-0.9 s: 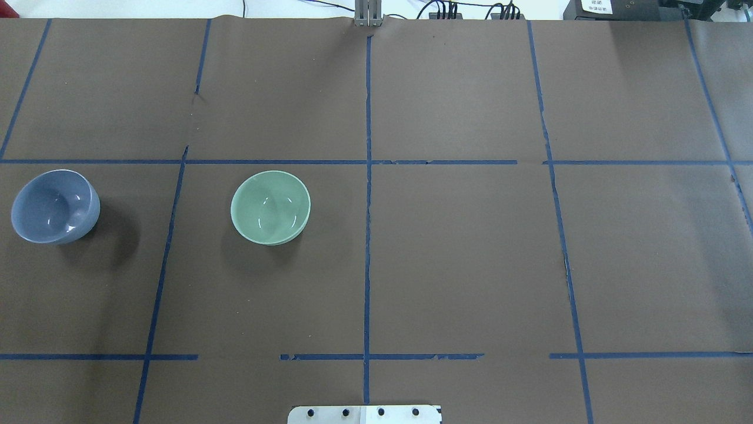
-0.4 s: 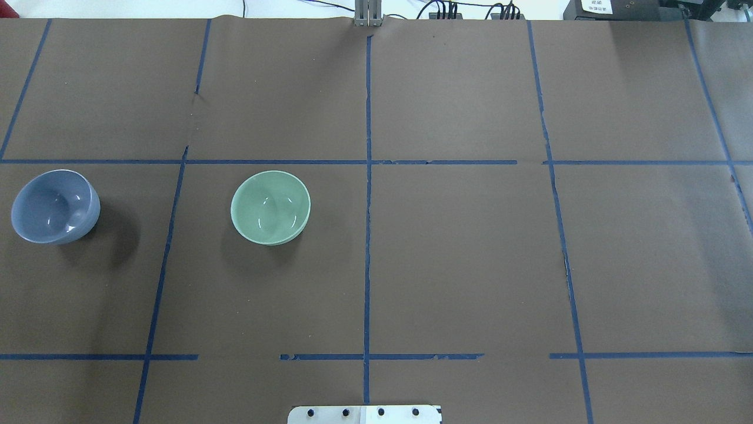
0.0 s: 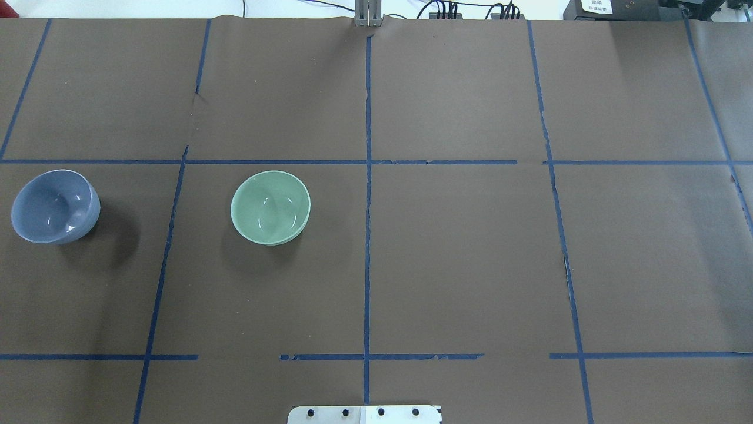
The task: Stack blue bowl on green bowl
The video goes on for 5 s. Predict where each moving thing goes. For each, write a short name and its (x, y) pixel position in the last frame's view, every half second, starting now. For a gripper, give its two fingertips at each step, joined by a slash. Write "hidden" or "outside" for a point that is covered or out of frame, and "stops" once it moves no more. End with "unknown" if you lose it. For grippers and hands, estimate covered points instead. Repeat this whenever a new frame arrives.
blue bowl: (55, 207) (55, 207) (55, 207) (55, 206) (54, 204) (69, 189) (104, 155) (228, 164) (264, 188) (268, 201) (268, 205)
black robot gripper: outside outside (25, 197)/(12, 197) (23, 199)/(12, 199) (20, 203)/(12, 203) (32, 189)/(24, 190) (65, 160)/(58, 161) (192, 176)/(186, 177) (229, 202)/(224, 203) (238, 211)/(225, 216) (236, 201)/(202, 214)

